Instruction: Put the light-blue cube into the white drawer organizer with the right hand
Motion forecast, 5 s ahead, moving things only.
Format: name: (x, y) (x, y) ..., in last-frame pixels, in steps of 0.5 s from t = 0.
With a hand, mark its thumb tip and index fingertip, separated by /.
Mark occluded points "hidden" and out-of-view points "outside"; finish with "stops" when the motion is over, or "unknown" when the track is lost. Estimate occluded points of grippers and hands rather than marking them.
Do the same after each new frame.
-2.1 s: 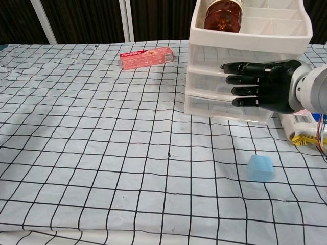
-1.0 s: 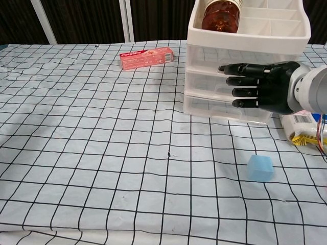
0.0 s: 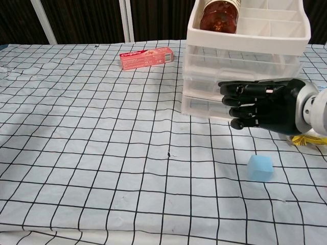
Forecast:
clear plastic drawer: (243, 64) (243, 64) (243, 64) (243, 65) (242, 70) (241, 75) stops
black five-fingered robot hand: (221, 90)/(219, 84) (233, 95)/(229, 80) (260, 77)/(251, 53) (270, 77)/(259, 60) (273, 80)/(257, 73) (277, 93)/(265, 72) (279, 106)/(275, 65) outside (313, 191)/(294, 148) (277, 179)/(267, 145) (261, 179)/(256, 153)

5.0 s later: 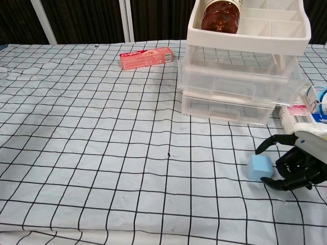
light-blue cube: (260, 168) (260, 167) (283, 140) (314, 74) (294, 50) (269, 64) (258, 74) (258, 74) (258, 74) (259, 69) (258, 62)
clear plastic drawer: (241, 75) (241, 75) (241, 75) (241, 75) (241, 75) (241, 75) (241, 75) (241, 75) (241, 75) (242, 70) (243, 62)
black five-fingered robot hand: (261, 179)/(256, 153) (259, 172)/(257, 154) (285, 144)/(281, 125) (323, 77)/(321, 56) (296, 52)/(298, 35) (275, 58)/(278, 35) (276, 62)/(287, 43) (269, 87)/(288, 87) (221, 114)/(238, 115) (196, 96)/(209, 97) (203, 83)/(214, 84)

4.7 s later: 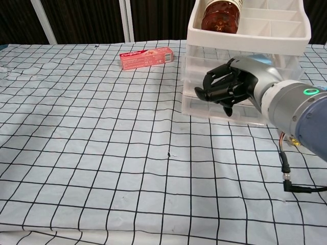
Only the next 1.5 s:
light-blue cube: (259, 66) (257, 60) stops
clear plastic drawer: (242, 66) (243, 58) stops
black five-fingered robot hand: (195, 89)/(207, 91) (208, 78)/(219, 79) (217, 77)/(227, 78) (241, 87)/(255, 88)

